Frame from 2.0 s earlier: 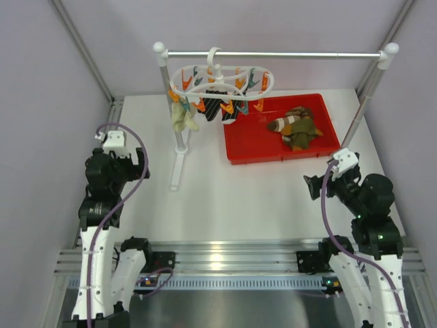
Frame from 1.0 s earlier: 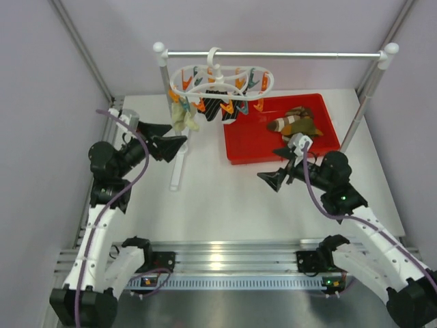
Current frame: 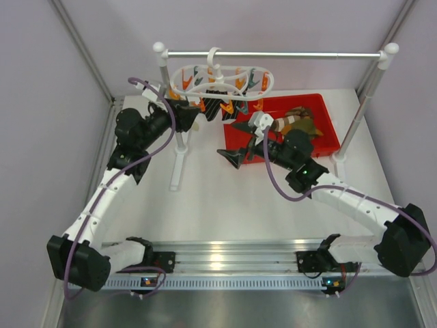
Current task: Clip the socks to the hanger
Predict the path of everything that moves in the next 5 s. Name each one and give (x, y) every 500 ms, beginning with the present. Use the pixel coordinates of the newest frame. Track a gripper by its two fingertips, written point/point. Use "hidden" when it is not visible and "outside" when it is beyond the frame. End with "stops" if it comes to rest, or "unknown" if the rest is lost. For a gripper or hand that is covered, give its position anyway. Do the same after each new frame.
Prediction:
robot's left gripper: (188, 102)/(199, 107) (192, 102)/(197, 105) (194, 101)/(195, 102) (199, 107)/(201, 108) (201, 110)/(203, 112) (201, 111)/(202, 112) (193, 111)/(202, 114) (191, 110)/(202, 109) (192, 105)/(203, 103) stops
robot's right gripper: (217, 149)/(231, 125) (210, 141)/(224, 116) (209, 132)/(219, 113) (203, 124)/(212, 107) (202, 120)/(209, 106) (202, 116)/(205, 109) (200, 112)/(204, 106) stops

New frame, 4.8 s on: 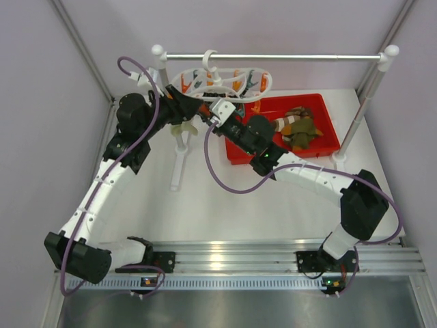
olive sock with orange toe: (300, 135) (300, 135) (300, 135) (300, 135) (300, 135) (300, 135) (300, 135) (299, 136) (290, 137) (277, 139) (262, 139)
olive sock with orange toe: (302, 128) (302, 128) (302, 128) (302, 128) (302, 128) (302, 128) (302, 129) (301, 130) (295, 131) (286, 132) (283, 126)
brown striped sock: (284, 123) (284, 123) (284, 123) (284, 123) (284, 123) (284, 123) (283, 123) (282, 124) (277, 124) (270, 123) (266, 122)
brown striped sock: (299, 114) (299, 114) (299, 114) (299, 114) (299, 114) (299, 114) hidden hidden hidden hidden (292, 120)
robot's right gripper: (198, 110)/(202, 105) (196, 111)/(200, 106) (196, 111)/(199, 106) (195, 110)/(199, 105) (195, 117)/(203, 106) (226, 146)/(241, 122) (275, 143)/(291, 128) (284, 132)/(297, 121) (290, 128)/(291, 127) (278, 120)/(279, 120) (287, 111)/(287, 111)

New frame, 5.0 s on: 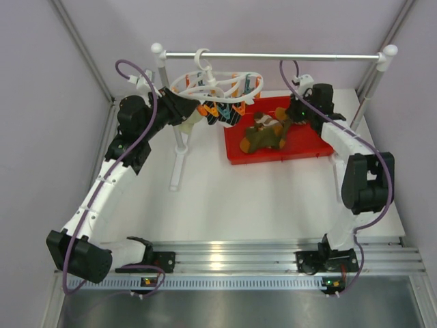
olive sock with orange toe: (262, 139) (263, 139) (263, 140) (262, 140) (263, 140) (268, 139) (274, 138) (271, 138) (265, 138) (266, 136) (268, 135)
olive sock with orange toe: (283, 126) (294, 140) (290, 142) (285, 142) (285, 142) (288, 142) stops
robot's right gripper: (287, 111)/(288, 111) (289, 125)/(300, 118) (257, 145)/(262, 138) (247, 147)/(252, 139) (252, 146)/(252, 146) (274, 130)/(275, 130) (285, 147)/(294, 138) (258, 143)/(262, 130) (253, 143)/(255, 134) (255, 137)/(256, 136) (270, 132)/(271, 131)

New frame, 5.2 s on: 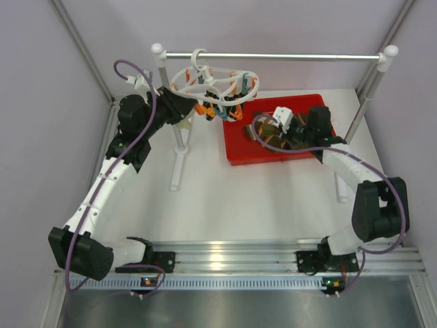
olive sock with orange toe: (269, 135) (255, 145) (231, 150) (222, 143) (222, 143) (220, 143) (217, 142) (214, 144) (207, 143) (202, 130) (195, 140)
robot's left gripper: (192, 102)/(195, 100) (193, 102)/(196, 100) (194, 102)/(196, 100) (195, 103)/(197, 101) (196, 104)/(199, 102) (196, 104)/(199, 102) (197, 104)/(199, 103) (194, 108)/(201, 104) (193, 109)/(201, 105) (190, 108)/(197, 106) (197, 111)/(205, 111)
robot's right gripper: (275, 132)/(275, 131) (264, 127)/(265, 126) (222, 146)/(223, 145) (221, 130)/(221, 129) (218, 129)/(219, 129) (216, 125)/(217, 125) (213, 121)/(214, 120) (212, 121)/(213, 120) (210, 123)/(216, 118) (219, 118)/(226, 112) (216, 124)/(222, 118)

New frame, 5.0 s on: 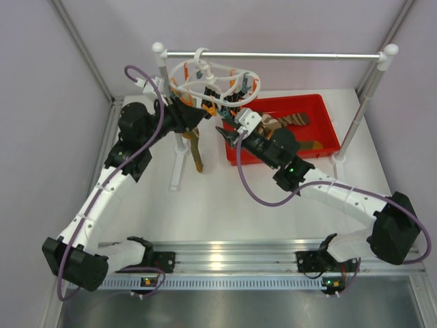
robot's right gripper: (217, 125)/(222, 119) (215, 127)/(220, 121) (215, 119)/(223, 110) (218, 131)/(223, 122) (207, 147)/(212, 135) (213, 121)/(222, 110) (211, 116)/(220, 105) (210, 115)/(215, 108) (212, 111)/(215, 107) stops

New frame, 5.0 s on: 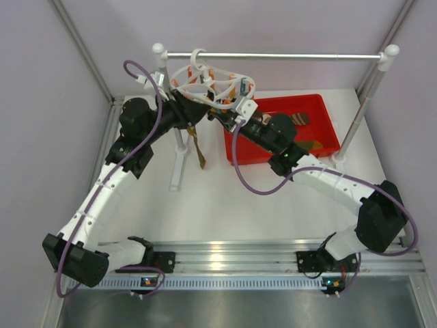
robot's left gripper: (202, 108)/(210, 106) (204, 108)/(212, 105) (209, 104)/(210, 104) (208, 104)/(212, 103) (205, 105)/(211, 102) (207, 105)/(213, 102) (209, 102)/(214, 99) stops
robot's right gripper: (212, 111)/(214, 107) (212, 111)/(214, 108) (213, 111)/(215, 107) (213, 110)/(215, 107) (214, 111)/(216, 107) (212, 111)/(214, 107) (212, 109)/(214, 105) (212, 108)/(214, 104) (212, 125)/(223, 102) (251, 124)/(262, 111) (261, 131)/(268, 125)

